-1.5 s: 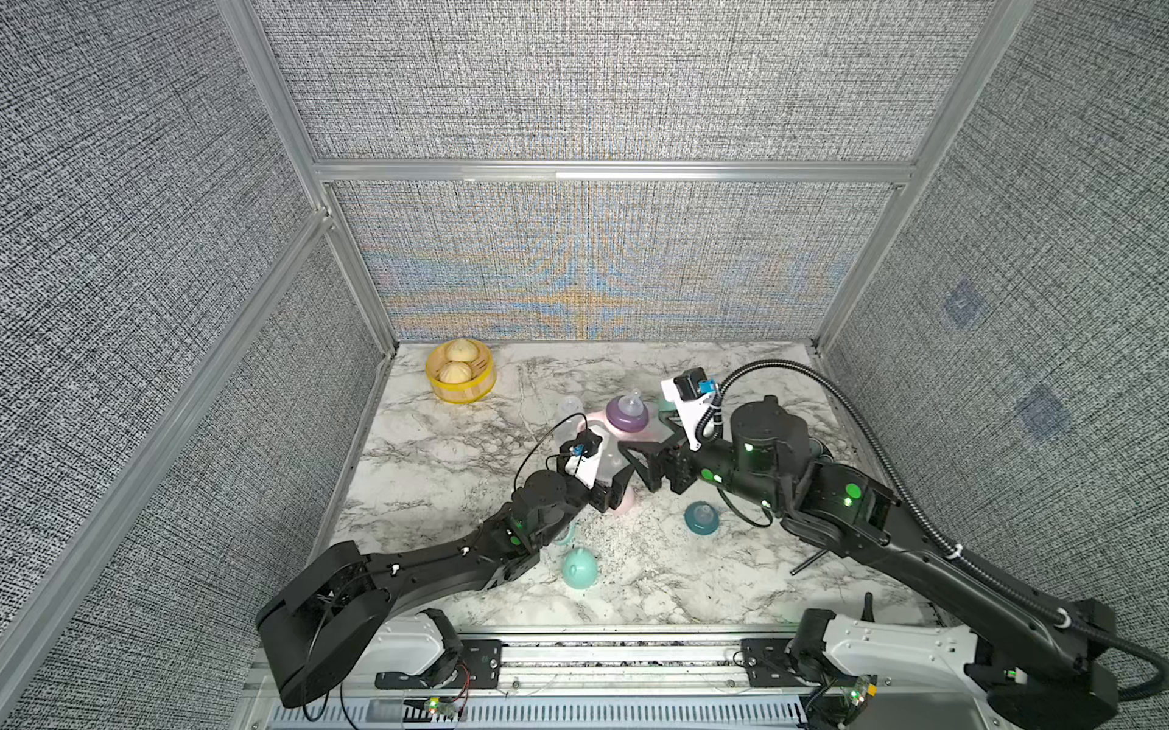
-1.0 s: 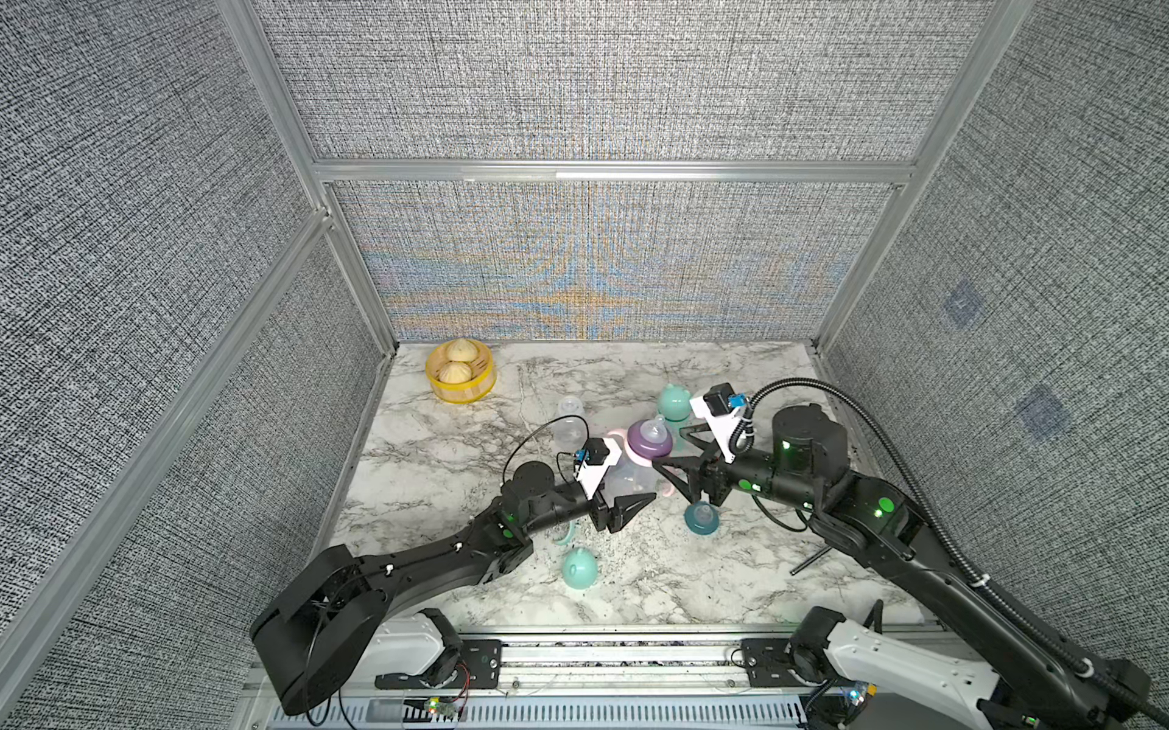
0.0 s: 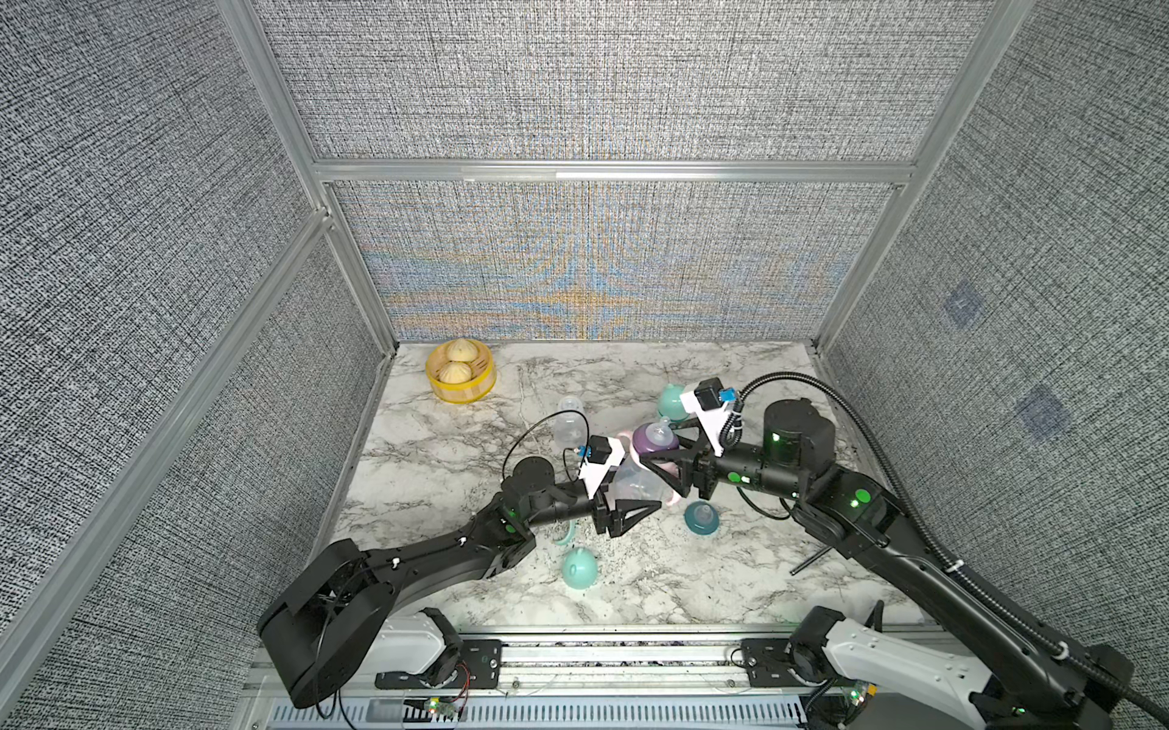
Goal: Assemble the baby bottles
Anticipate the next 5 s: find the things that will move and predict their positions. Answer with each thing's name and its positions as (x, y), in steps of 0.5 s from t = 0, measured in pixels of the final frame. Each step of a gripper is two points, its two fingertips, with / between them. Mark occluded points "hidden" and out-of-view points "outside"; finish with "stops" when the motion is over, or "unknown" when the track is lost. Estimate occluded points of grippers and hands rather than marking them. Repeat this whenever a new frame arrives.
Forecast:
baby bottle with pink handles and purple collar: (641, 467) (627, 458) (614, 449) (616, 447) (618, 446) (632, 464) (636, 465) (635, 464) (628, 458) (628, 460) (636, 464)
robot's left gripper: (644, 467)/(660, 504) (626, 452)/(649, 487) (604, 437)/(635, 466) (600, 431)/(634, 458) (606, 441)/(637, 467) (630, 460)/(652, 494) (635, 462)/(656, 497) (636, 463)/(656, 498) (621, 452)/(647, 482) (624, 455)/(649, 488) (641, 463)/(660, 500)
robot's right gripper: (650, 458)/(667, 432) (641, 452)/(661, 428) (610, 435)/(643, 419) (610, 422)/(646, 413) (638, 441)/(669, 414) (647, 459)/(671, 429) (642, 461)/(663, 434) (645, 455)/(663, 432) (638, 446)/(655, 429) (648, 445)/(675, 417) (641, 456)/(662, 426)

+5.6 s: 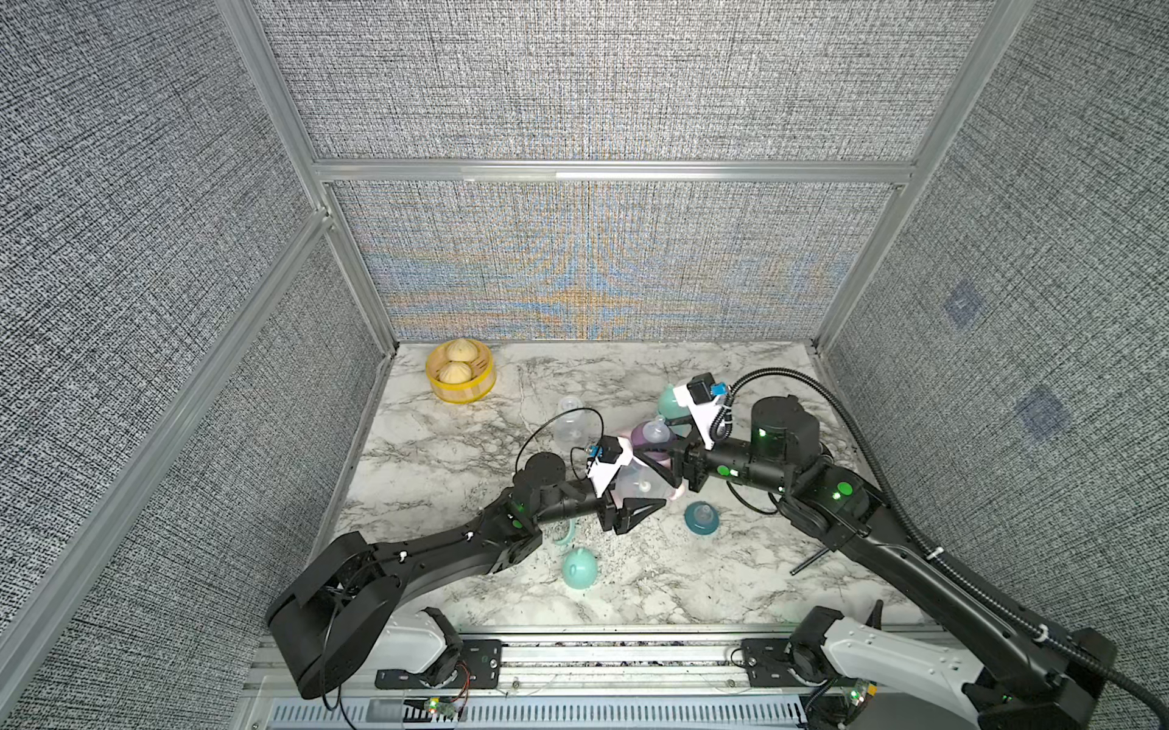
baby bottle with pink handles and purple collar: (641, 465) (634, 456) (625, 443) (626, 442) (631, 451) (633, 457) (634, 458) (636, 458) (639, 460) (669, 462) (679, 471)
robot's left gripper: (647, 466)/(664, 502) (633, 451)/(657, 484) (621, 436)/(649, 464) (620, 435)/(649, 463) (629, 447)/(655, 478) (633, 453)/(657, 485) (633, 453)/(657, 485) (632, 454)/(656, 486) (629, 446)/(660, 486) (629, 451)/(660, 490) (610, 450)/(646, 485)
robot's right gripper: (643, 450)/(659, 429) (628, 444)/(652, 423) (613, 420)/(645, 408) (610, 416)/(649, 406) (637, 435)/(672, 413) (624, 432)/(658, 415) (630, 429)/(660, 416) (632, 429)/(660, 418) (638, 427)/(666, 415) (660, 419)/(691, 409) (660, 448)/(690, 436)

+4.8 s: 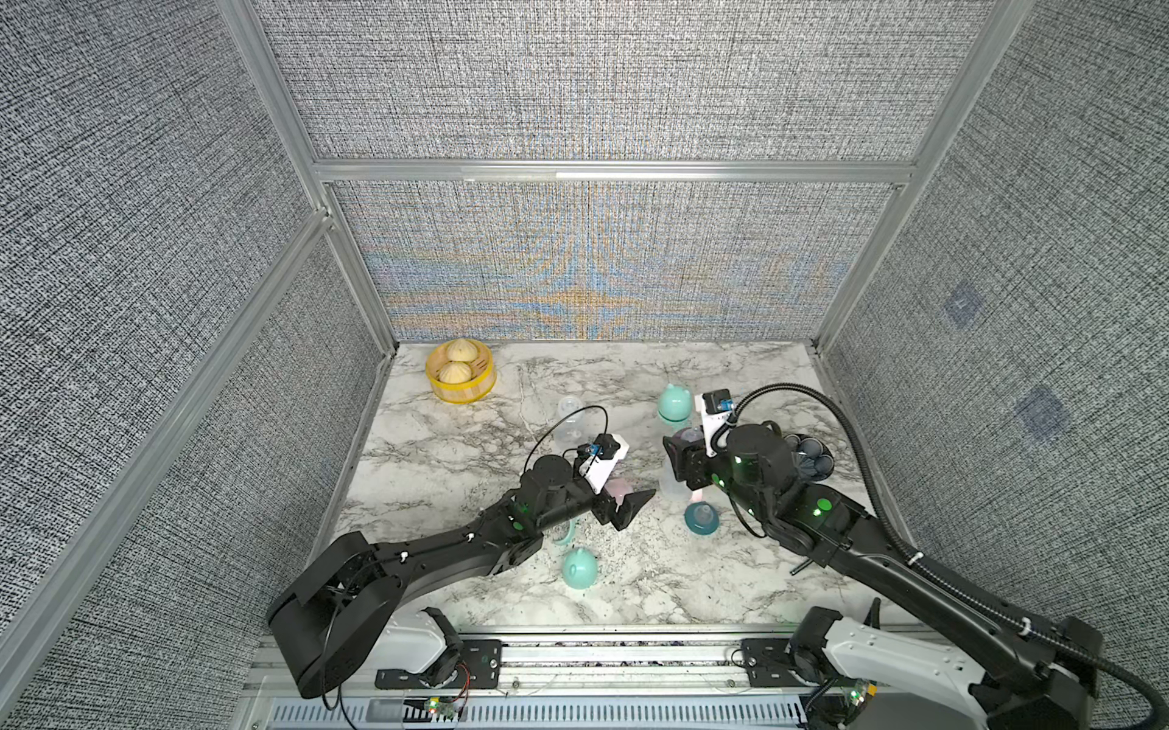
baby bottle with pink handles and purple collar: (687, 464) (668, 477) (667, 480) (670, 483) stops
robot's left gripper: (621, 453)/(653, 491) (593, 442)/(633, 472) (585, 443)/(626, 471) (585, 445)/(626, 472) (587, 445)/(627, 472) (587, 445)/(627, 472) (566, 434)/(610, 455) (534, 435)/(581, 445) (510, 439)/(558, 444) stops
robot's right gripper: (670, 438)/(701, 429) (648, 453)/(676, 440) (642, 462)/(669, 448) (651, 458)/(678, 448) (651, 457)/(684, 446) (649, 451)/(686, 437) (639, 439)/(674, 414) (598, 477)/(625, 444) (589, 488)/(613, 457) (597, 498)/(619, 471) (606, 509)/(625, 484)

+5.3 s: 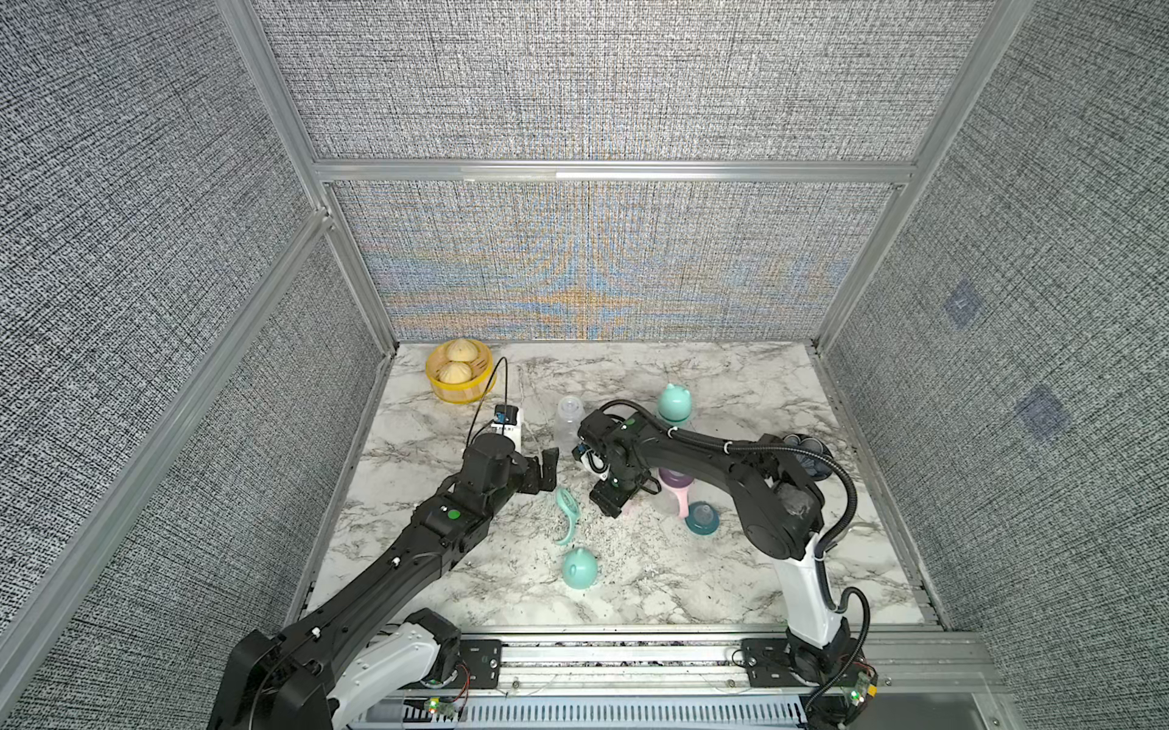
pink dome cap: (619, 496) (619, 496) hidden hidden hidden (678, 460) (677, 464) (676, 467) (676, 467) (676, 469) hidden
robot's right gripper: (604, 510)/(623, 486) (604, 509)/(621, 487) (600, 486)/(619, 463) (617, 458)/(640, 435) (657, 459)/(683, 436) (666, 462)/(692, 442) (664, 470)/(689, 452) stops

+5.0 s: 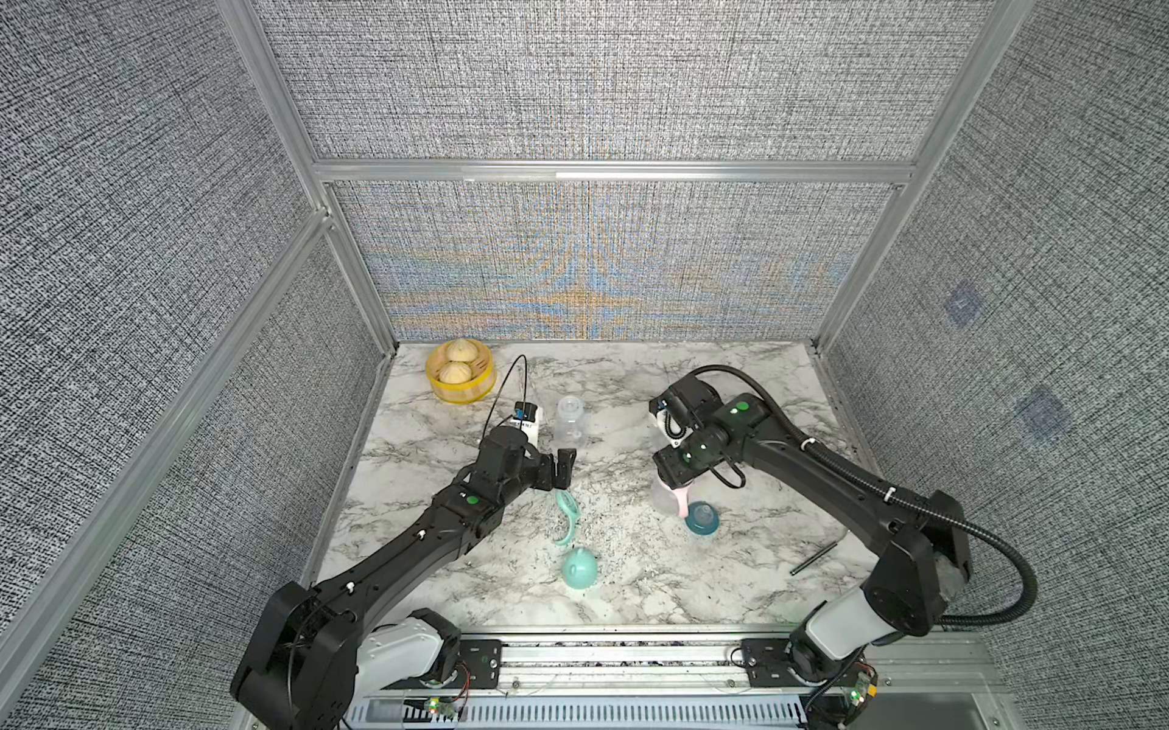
robot's left gripper: (529, 445)/(574, 452) (530, 445)/(574, 453) (530, 445)/(574, 453) (530, 445)/(574, 453) (530, 445)/(574, 452) (530, 446)/(575, 453) (530, 446)/(575, 453) (524, 440)/(570, 447) (492, 443)/(542, 444) (485, 456)/(534, 456) (490, 459)/(538, 459)
robot's right gripper: (663, 474)/(689, 458) (663, 475)/(690, 459) (657, 472)/(685, 457) (661, 480)/(690, 465) (660, 480)/(690, 465) (658, 480)/(688, 464) (656, 469)/(687, 452) (645, 448)/(679, 426) (585, 423)/(615, 397) (553, 409)/(583, 386) (547, 413)/(575, 394)

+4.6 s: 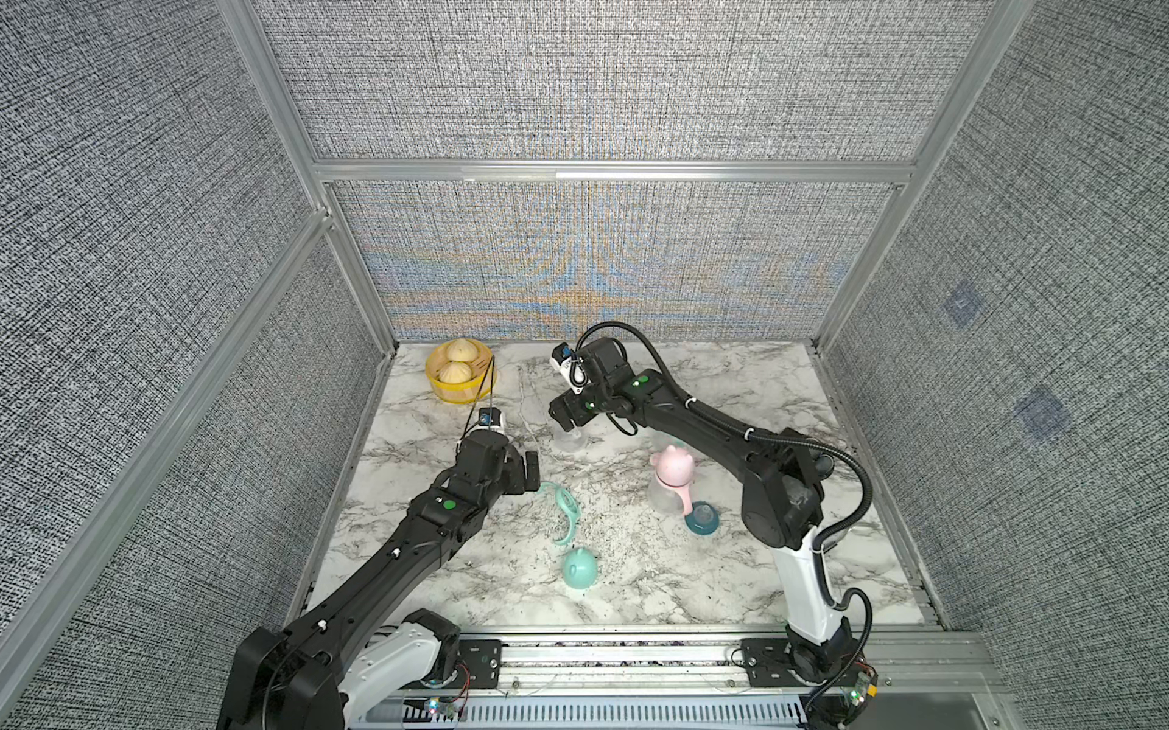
clear bottle body: (570, 423) (570, 425) (571, 424) (579, 416) (597, 447) (597, 466) (593, 469) (585, 461) (562, 437) (543, 431) (537, 431)
robot's left gripper: (487, 457)/(536, 457) (491, 459)/(539, 459) (501, 458)/(548, 461) (537, 450)/(577, 463) (571, 449)/(605, 476) (593, 447)/(622, 486) (598, 451)/(618, 482) (591, 446)/(615, 476) (553, 433)/(586, 455) (533, 432)/(569, 451) (527, 433)/(564, 451)
robot's right gripper: (550, 408)/(579, 386) (548, 414)/(574, 396) (555, 415)/(574, 402) (566, 401)/(586, 386) (589, 433)/(609, 415) (589, 452)/(609, 434) (585, 452)/(604, 435) (586, 454)/(617, 423) (609, 484)/(639, 458) (578, 527)/(598, 511) (556, 516)/(570, 504)

